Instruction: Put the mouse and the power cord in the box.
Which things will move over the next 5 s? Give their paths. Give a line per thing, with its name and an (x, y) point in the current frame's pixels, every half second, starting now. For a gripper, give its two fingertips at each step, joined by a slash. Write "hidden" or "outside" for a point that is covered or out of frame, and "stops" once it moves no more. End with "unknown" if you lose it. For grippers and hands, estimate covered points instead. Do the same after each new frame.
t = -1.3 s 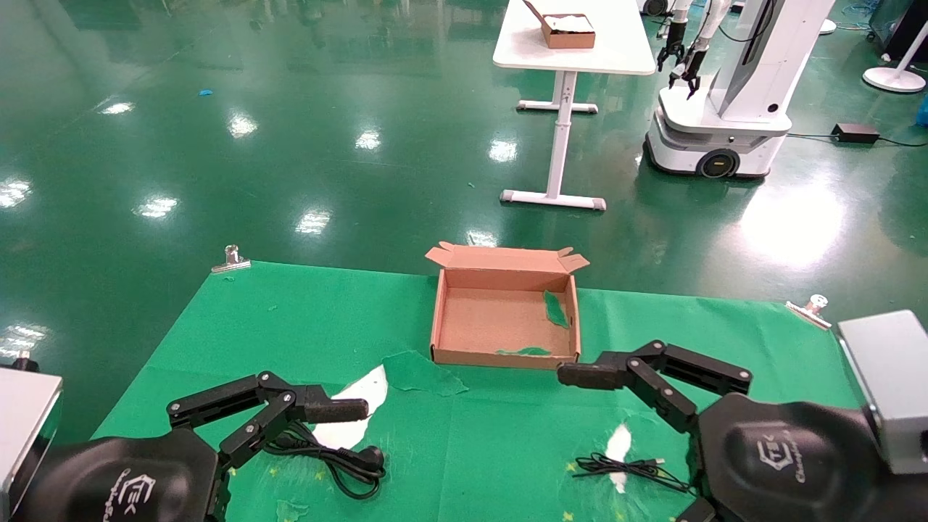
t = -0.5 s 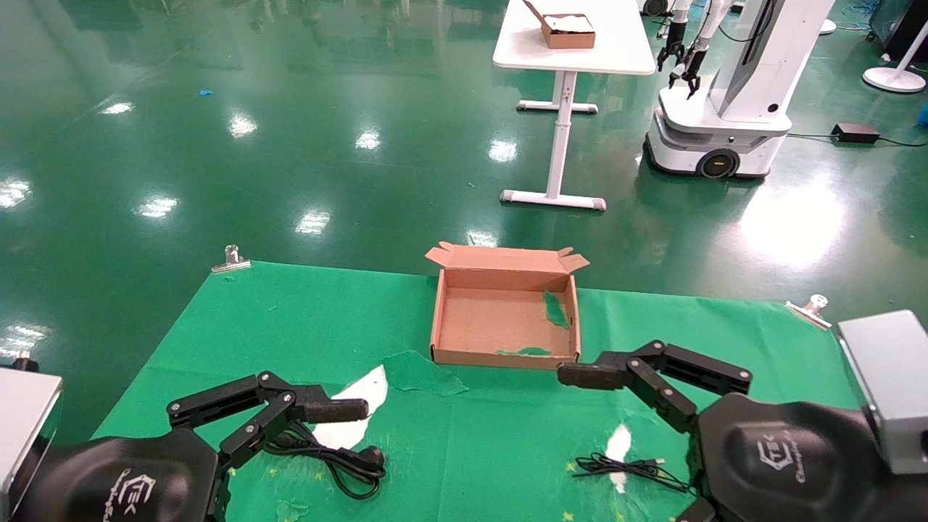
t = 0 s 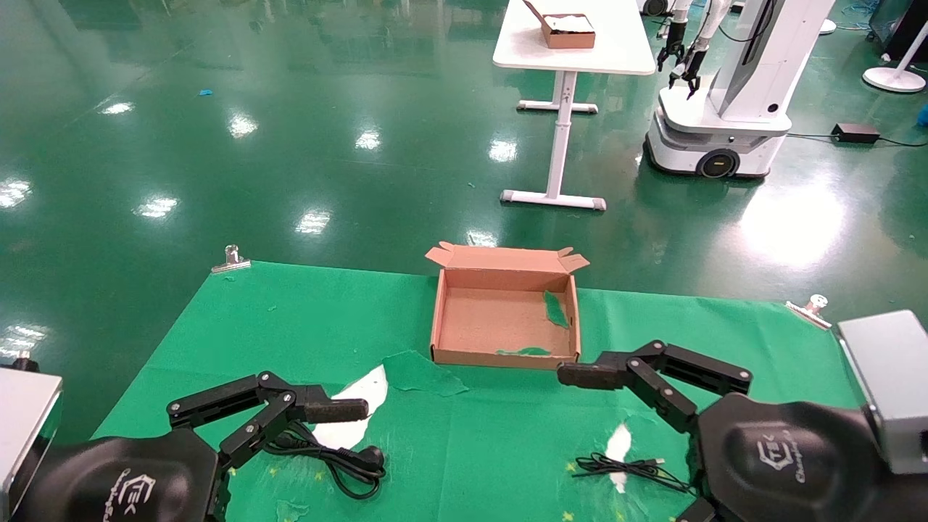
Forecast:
robot's left gripper: outside/(353, 432) outside/(353, 432) outside/(353, 432) outside/(361, 441) outside/(384, 481) outside/(339, 472) (316, 484)/(325, 423) (325, 465)/(332, 409) stops
robot's right gripper: (567, 499)/(574, 375) (567, 499)/(574, 375) (567, 499)/(574, 375) (574, 497)/(582, 379) outside/(642, 442) (654, 521)/(658, 443) (649, 516)/(654, 437) outside/(655, 458) (633, 500)/(638, 440) (611, 471)/(619, 417) (610, 468)/(617, 419)

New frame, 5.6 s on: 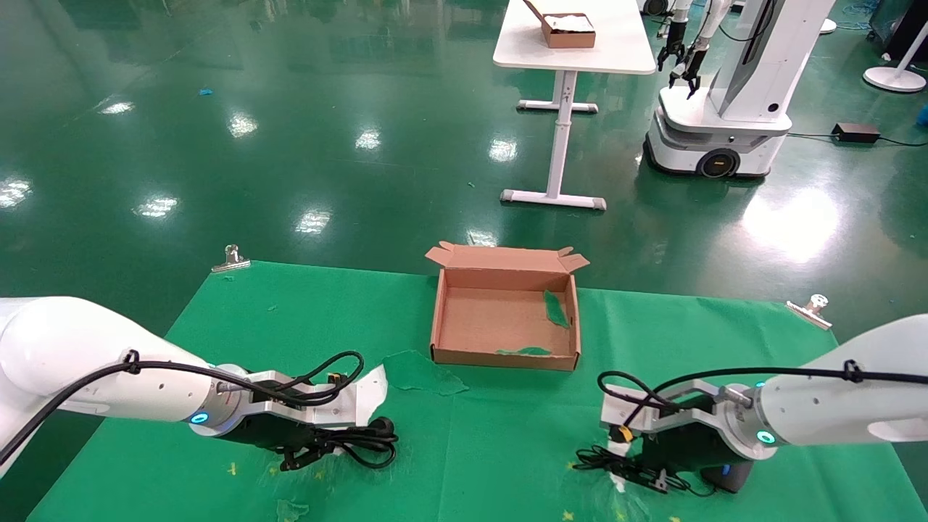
black bundled power cord: (341, 441) (342, 435) (436, 328) (467, 332) (498, 337) stops
black wired mouse: (692, 468) (693, 465) (721, 396) (717, 374) (714, 352) (639, 302) (502, 281) (489, 298) (496, 308) stops
robot's left gripper: (332, 447)/(335, 426) (338, 422)/(339, 414) (437, 337)/(437, 330) (504, 300)/(505, 294) (498, 288)/(500, 278) (388, 222)/(383, 195) (324, 235)/(311, 187) stops
robot's right gripper: (610, 458)/(613, 434) (620, 427)/(621, 419) (662, 345)/(663, 341) (699, 316)/(700, 312) (691, 291)/(692, 287) (604, 238)/(605, 234) (477, 232)/(477, 228) (480, 295)/(480, 292) (482, 300)/(484, 291) (473, 321)/(481, 295) (466, 350)/(487, 305)

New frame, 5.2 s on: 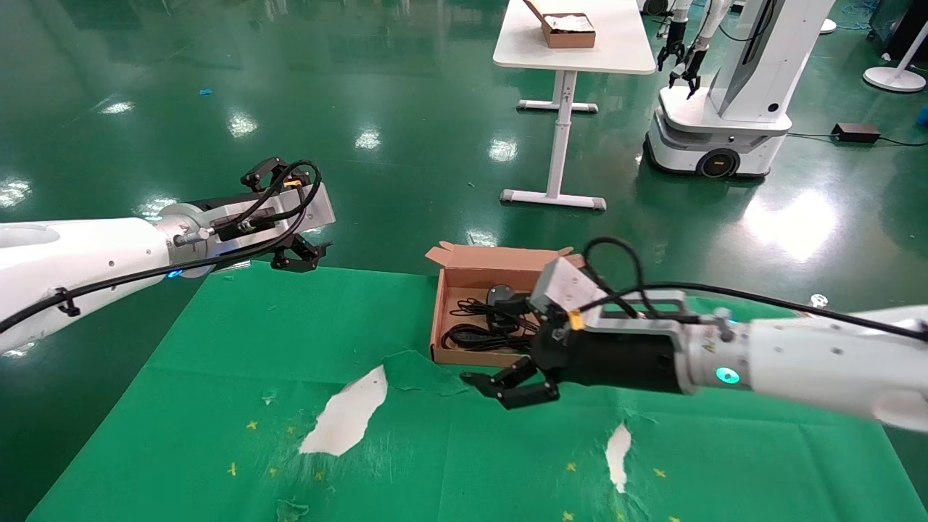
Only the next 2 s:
robot's left gripper: (327, 256)/(311, 203) (356, 328)/(334, 277) (389, 382)/(365, 327) (399, 426)/(379, 353) (374, 479)/(365, 373)
robot's right gripper: (470, 357)/(494, 306) (496, 381)/(522, 314) (546, 457)/(560, 352) (566, 499)/(573, 374) (566, 499)/(573, 374)

